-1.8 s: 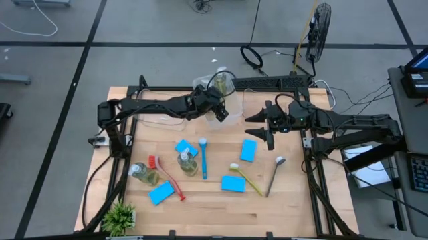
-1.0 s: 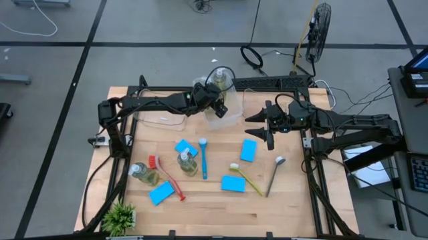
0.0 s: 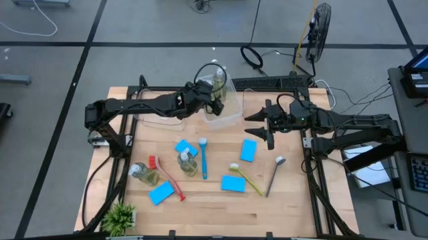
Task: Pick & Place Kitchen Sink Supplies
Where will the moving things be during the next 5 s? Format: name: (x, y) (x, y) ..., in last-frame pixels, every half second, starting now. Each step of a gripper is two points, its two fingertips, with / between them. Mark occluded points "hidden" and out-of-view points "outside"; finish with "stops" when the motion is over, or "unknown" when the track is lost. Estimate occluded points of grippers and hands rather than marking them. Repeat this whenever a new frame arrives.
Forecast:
clear soap pump bottle: (210, 101) (210, 99) (210, 98) (210, 97) (209, 97) (209, 96) (209, 95) (209, 95) (209, 94) (206, 91) (207, 89)
robot's left gripper: (208, 88)/(221, 96) (207, 86)/(221, 94) (207, 85)/(218, 91) (209, 85)/(213, 88) (206, 84)/(214, 89) (202, 81)/(211, 86) (203, 77)/(212, 82) (205, 77)/(211, 81) (205, 77)/(210, 80) (199, 72)/(205, 75) (205, 73)/(211, 76)

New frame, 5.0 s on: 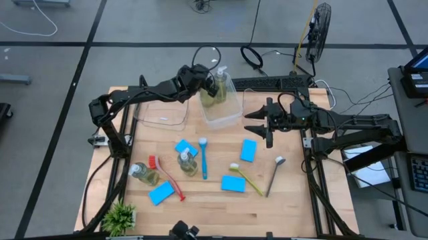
robot's left gripper: (205, 73)/(211, 76) (208, 73)/(212, 77) (206, 71)/(213, 79) (200, 63)/(211, 74) (198, 91)/(207, 105) (184, 132)/(191, 147) (173, 143)/(180, 157) (176, 150)/(184, 164) (180, 149)/(189, 163) (183, 146)/(191, 158) (187, 149)/(193, 157)

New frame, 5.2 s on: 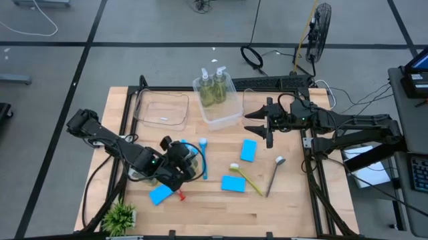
clear soap pump bottle: (189, 162) (183, 157) (197, 127) (203, 99) (217, 93) (224, 93) (219, 105) (217, 113) stops
robot's left gripper: (188, 150)/(192, 156) (185, 145)/(188, 149) (192, 109)/(195, 114) (201, 76)/(205, 82) (221, 73)/(224, 78) (228, 72)/(231, 77) (231, 77)/(232, 77) (232, 78)/(232, 79) (227, 74)/(228, 76) (205, 73)/(208, 80) (194, 75)/(199, 85)
robot's right gripper: (244, 127)/(245, 117) (244, 127)/(245, 117) (244, 127)/(245, 117) (244, 126)/(245, 117) (244, 126)/(245, 117) (244, 126)/(245, 117) (244, 126)/(245, 117) (244, 127)/(245, 117) (242, 129)/(242, 119) (228, 127)/(229, 116) (216, 125)/(217, 112)

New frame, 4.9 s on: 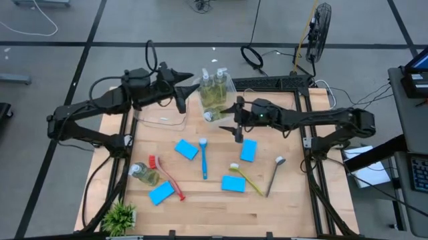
clear soap pump bottle: (217, 114) (217, 114) (217, 114) (217, 114) (218, 111) (219, 106) (223, 100) stops
robot's left gripper: (194, 74)/(199, 84) (194, 76)/(199, 85) (194, 76)/(199, 85) (194, 76)/(199, 84) (194, 76)/(199, 84) (194, 76)/(199, 85) (194, 76)/(199, 85) (194, 76)/(198, 85) (194, 76)/(199, 85) (192, 75)/(197, 84) (191, 103)/(194, 113)
robot's right gripper: (219, 126)/(220, 113) (212, 122)/(213, 109) (207, 124)/(207, 111) (205, 122)/(206, 111) (206, 114)/(206, 110) (212, 95)/(214, 90) (219, 82)/(222, 79) (222, 85)/(225, 82) (223, 87)/(228, 82) (229, 94)/(236, 85) (247, 103)/(254, 92)

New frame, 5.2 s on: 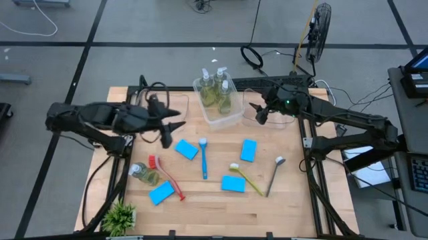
robot's left gripper: (182, 113)/(185, 122) (140, 151)/(145, 156) (129, 164)/(134, 170) (116, 184)/(121, 190) (121, 191)/(127, 198) (128, 188)/(133, 194) (131, 182)/(136, 189) (131, 175)/(135, 182) (136, 167)/(140, 174) stops

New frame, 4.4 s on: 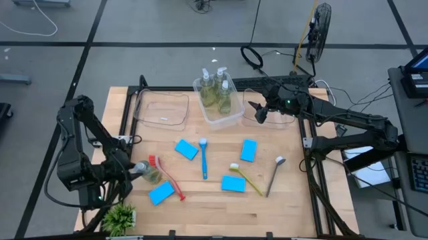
clear soap pump bottle: (148, 173) (149, 172) (150, 172) (150, 172) (150, 172) (150, 172) (150, 172) (151, 168) (172, 139) (193, 110) (209, 95)
robot's left gripper: (138, 165)/(142, 173) (137, 166)/(141, 174) (140, 164)/(143, 172) (141, 162)/(144, 170) (144, 160)/(147, 169) (147, 157)/(150, 165) (147, 159)/(149, 164) (148, 151)/(149, 156) (164, 115)/(168, 121) (191, 87)/(195, 92) (207, 74)/(212, 78)
robot's right gripper: (249, 102)/(256, 91) (249, 102)/(256, 91) (249, 102)/(256, 92) (249, 101)/(256, 92) (249, 101)/(256, 92) (249, 101)/(256, 92) (249, 101)/(256, 92) (249, 101)/(256, 92) (249, 101)/(256, 92) (247, 103)/(254, 93) (239, 104)/(242, 91)

